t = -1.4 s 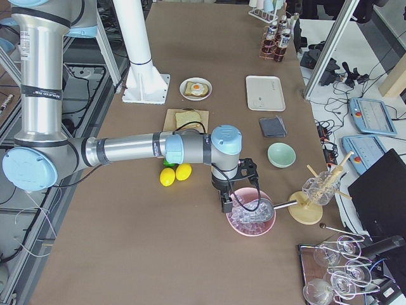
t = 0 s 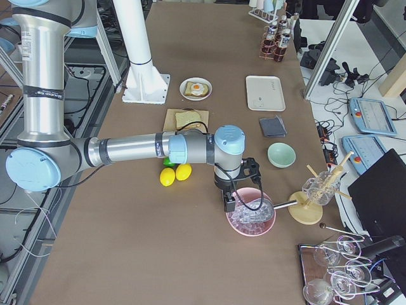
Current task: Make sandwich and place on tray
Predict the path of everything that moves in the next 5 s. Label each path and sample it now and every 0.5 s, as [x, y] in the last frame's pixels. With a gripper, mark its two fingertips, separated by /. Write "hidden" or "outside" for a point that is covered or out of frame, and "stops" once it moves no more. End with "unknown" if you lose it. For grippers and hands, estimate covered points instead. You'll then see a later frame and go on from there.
plain bread slice: [188, 120] hidden hidden hidden [188, 120] [188, 120] [188, 120] [188, 120] [188, 119] [188, 118] [191, 106]
robot's right gripper: [221, 189]/[227, 210] [221, 187]/[227, 208] [222, 163]/[226, 183] [216, 129]/[217, 147] [206, 114]/[206, 130] [195, 112]/[195, 126] [191, 114]/[191, 126] [188, 116]/[188, 126] [188, 120]/[189, 128] [190, 122]/[190, 122] [195, 105]/[195, 105]

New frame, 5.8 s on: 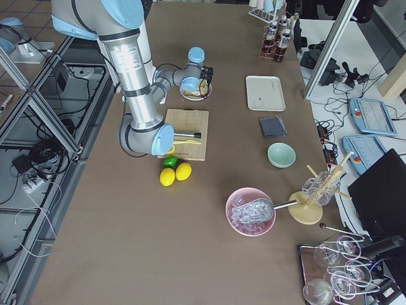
plain bread slice: [195, 85] [195, 85] [195, 85] [195, 85] [195, 85] [195, 85] [195, 85] [195, 85] [195, 85] [200, 84] [217, 80]
round white plate: [195, 89] [195, 89] [195, 89] [195, 89] [195, 89] [195, 89] [195, 89] [195, 89] [195, 89] [201, 88] [218, 84]
bread slice with fried egg: [196, 89] [196, 89] [196, 89] [196, 89] [196, 89] [196, 89] [196, 89] [196, 89] [196, 89] [201, 88] [218, 84]
robot's left gripper: outside outside outside outside [222, 10]/[221, 13] [214, 37]/[213, 40] [202, 63]/[201, 67] [199, 72]/[197, 76] [198, 77]/[197, 80] [197, 79]/[197, 80] [202, 77]/[202, 77]
robot's right gripper: [192, 86]/[192, 87] [194, 87]/[194, 88] [194, 87]/[193, 89] [196, 81]/[194, 91] [207, 80]/[203, 94] [215, 94]/[213, 109] [215, 114]/[215, 129] [212, 123]/[213, 139] [211, 127]/[211, 143] stops

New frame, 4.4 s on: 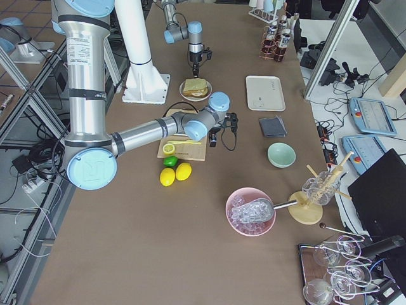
plain bread slice: [195, 85] [212, 81] [229, 78] [244, 76] [257, 80] [267, 84] stops
round white plate: [195, 89] [213, 85] [230, 82] [246, 81] [259, 85] [269, 88] stops
bread slice with fried egg: [196, 89] [213, 85] [230, 82] [246, 81] [259, 85] [269, 89] stops
robot's left gripper: [197, 79]/[197, 80] [198, 79]/[198, 79] [217, 71]/[217, 71] [245, 69]/[245, 69] [260, 73]/[260, 73] [264, 76]/[264, 77] [263, 77]/[264, 79] [260, 70]/[263, 74] [249, 44]/[249, 51] [240, 11]/[236, 18] outside/[225, 1]
robot's right gripper: [210, 128]/[211, 144] [210, 129]/[211, 145] [210, 130]/[210, 146] [210, 130]/[210, 146] [209, 132]/[210, 148] [210, 132]/[211, 148] [210, 132]/[212, 148] [213, 133]/[215, 149] [215, 146]/[218, 163] [213, 176]/[218, 195] [210, 201]/[215, 223]

